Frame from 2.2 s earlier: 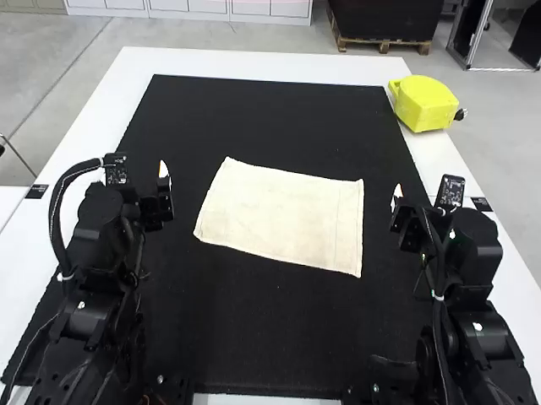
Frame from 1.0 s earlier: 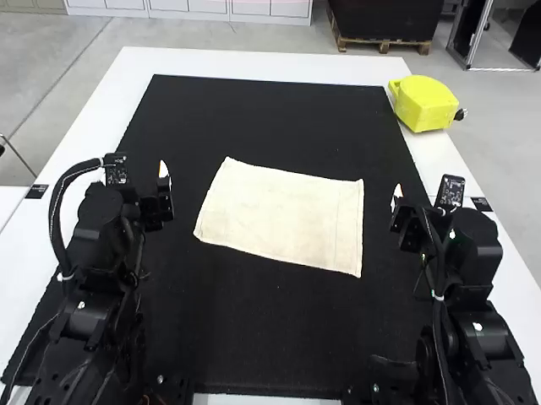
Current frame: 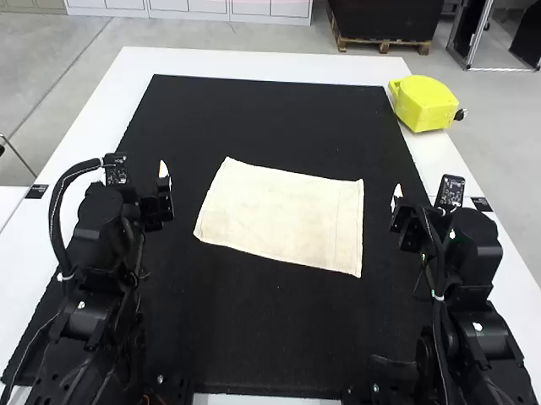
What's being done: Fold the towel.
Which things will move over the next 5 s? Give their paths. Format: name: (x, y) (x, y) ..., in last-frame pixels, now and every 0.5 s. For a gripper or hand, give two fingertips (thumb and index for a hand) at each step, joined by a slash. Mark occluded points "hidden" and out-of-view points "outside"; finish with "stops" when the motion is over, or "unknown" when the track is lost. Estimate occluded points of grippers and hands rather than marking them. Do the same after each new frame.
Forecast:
robot's left gripper: (118, 173)/(163, 166) (118, 173)/(163, 166) (115, 163)/(162, 160) (92, 65)/(149, 72) (158, 88)/(197, 103) (189, 151)/(221, 158) (199, 172)/(228, 178) (204, 172)/(231, 178) (207, 164)/(234, 171) (209, 167)/(235, 173) (210, 170)/(234, 176)
robot's right gripper: (401, 186)/(443, 190) (401, 186)/(443, 190) (405, 175)/(451, 171) (433, 90)/(493, 73) (382, 124)/(420, 119) (368, 173)/(402, 174) (360, 189)/(391, 190) (353, 187)/(382, 188) (348, 188)/(376, 190) (345, 192)/(372, 193) (346, 191)/(371, 192)

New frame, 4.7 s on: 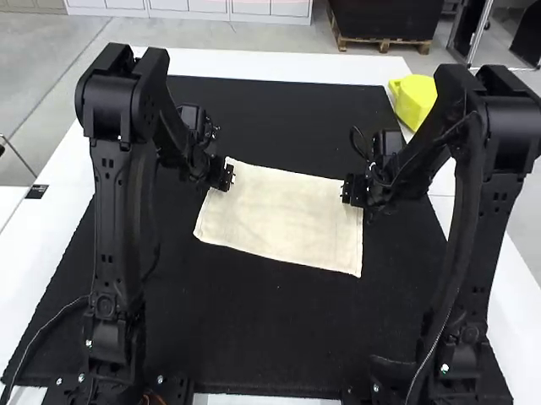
cream towel: (282, 216) (282, 216) (282, 215) (280, 213) (279, 210) (280, 208) (280, 215) (280, 220) (280, 225) (277, 229) (276, 232)
robot's left gripper: (209, 170)/(235, 176) (218, 173)/(227, 176) (224, 174)/(224, 174) (220, 170)/(220, 170) (219, 155)/(219, 155) (214, 156)/(214, 156) (209, 169)/(209, 169) (205, 176)/(205, 176) (201, 190)/(201, 190) (200, 192)/(200, 192) (178, 196)/(209, 205)
robot's right gripper: (344, 191)/(371, 192) (356, 192)/(361, 192) (361, 192)/(361, 192) (364, 178)/(364, 178) (364, 187)/(364, 187) (368, 174)/(368, 174) (368, 185)/(368, 185) (370, 200)/(370, 200) (370, 204)/(370, 204) (366, 228)/(366, 228) (362, 231)/(384, 230)

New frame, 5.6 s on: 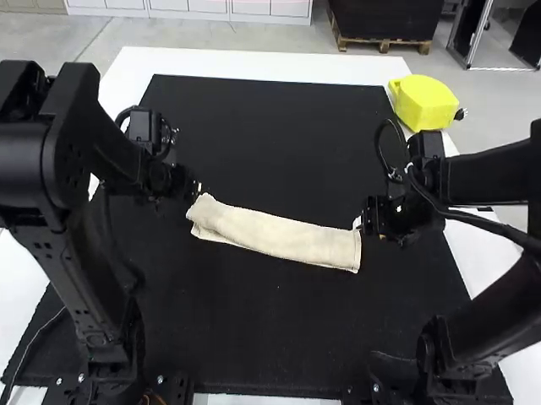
cream towel: (274, 235) (274, 235) (274, 235) (273, 235) (273, 234) (270, 224) (259, 221) (246, 219) (238, 217) (231, 214) (229, 219)
robot's left gripper: (167, 177)/(199, 182) (166, 164)/(199, 166) (165, 159)/(198, 160) (165, 158)/(198, 159) (165, 156)/(198, 157) (157, 153)/(191, 153) (149, 162)/(183, 160) (125, 173)/(160, 166) (121, 182)/(156, 175) stops
robot's right gripper: (356, 225)/(381, 225) (344, 236)/(371, 234) (341, 244)/(368, 242) (342, 247)/(352, 245) (345, 249)/(346, 249) (334, 213)/(334, 213) (295, 196)/(295, 196) (257, 192)/(257, 192) (230, 194)/(230, 194) (210, 189)/(218, 186) (198, 159)/(203, 158)

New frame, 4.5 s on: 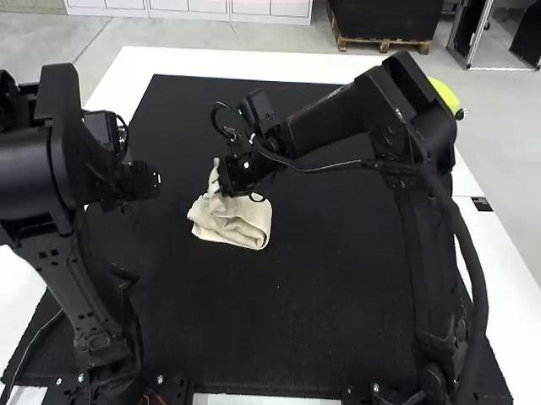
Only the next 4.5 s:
human hand: outside outside outside outside outside outside (492, 221)/(504, 235) (494, 223)/(505, 235) (493, 224)/(505, 235) (505, 205)/(513, 215)
robot's left gripper: (121, 183)/(156, 176) (121, 183)/(156, 176) (120, 181)/(156, 174) (120, 177)/(156, 171) (120, 176)/(156, 169) (127, 133)/(162, 128) (157, 26)/(197, 26) outside outside (76, 88)/(137, 87)
robot's right gripper: (210, 189)/(218, 186) (198, 159)/(203, 158) (229, 195)/(229, 195) (226, 207)/(226, 207) (225, 216)/(225, 216) (221, 136)/(221, 136) outside outside outside (440, 109)/(495, 113)

